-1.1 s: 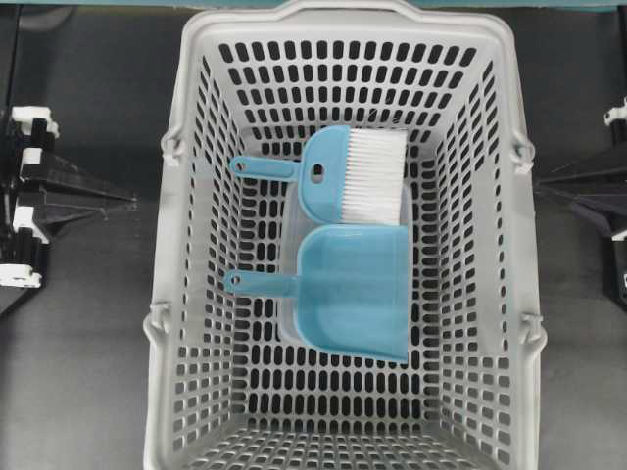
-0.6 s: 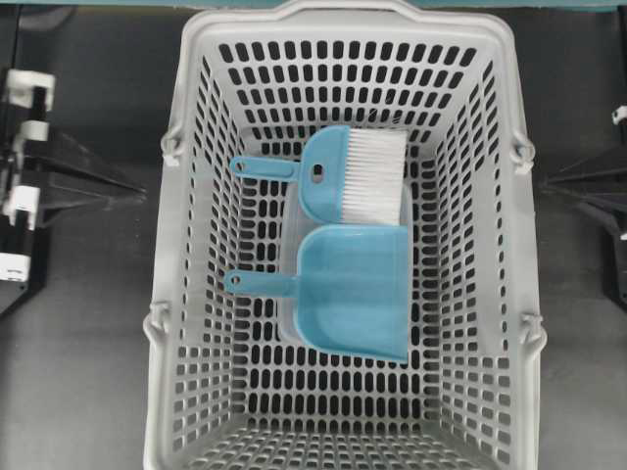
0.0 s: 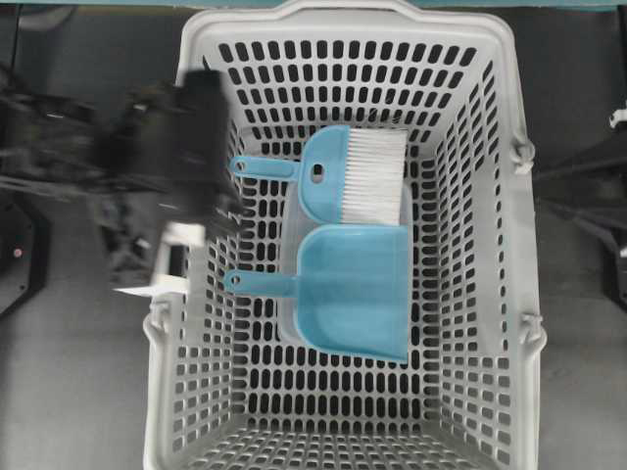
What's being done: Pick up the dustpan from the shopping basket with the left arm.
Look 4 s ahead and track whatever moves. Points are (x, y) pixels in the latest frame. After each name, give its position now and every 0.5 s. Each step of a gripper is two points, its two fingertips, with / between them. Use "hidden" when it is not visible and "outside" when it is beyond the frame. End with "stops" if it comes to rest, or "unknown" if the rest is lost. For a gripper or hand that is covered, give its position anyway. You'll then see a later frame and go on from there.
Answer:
blue dustpan: (341, 291) (341, 291) (346, 287) (352, 283) (358, 273) (366, 251) stops
robot's left gripper: (264, 202)/(261, 234) (298, 221)/(289, 298) (301, 253)/(292, 324) (290, 274)/(288, 302) (303, 246)/(300, 281) (301, 229)/(298, 265) stops
robot's right gripper: (552, 219)/(549, 170) (554, 235)/(549, 153) stops

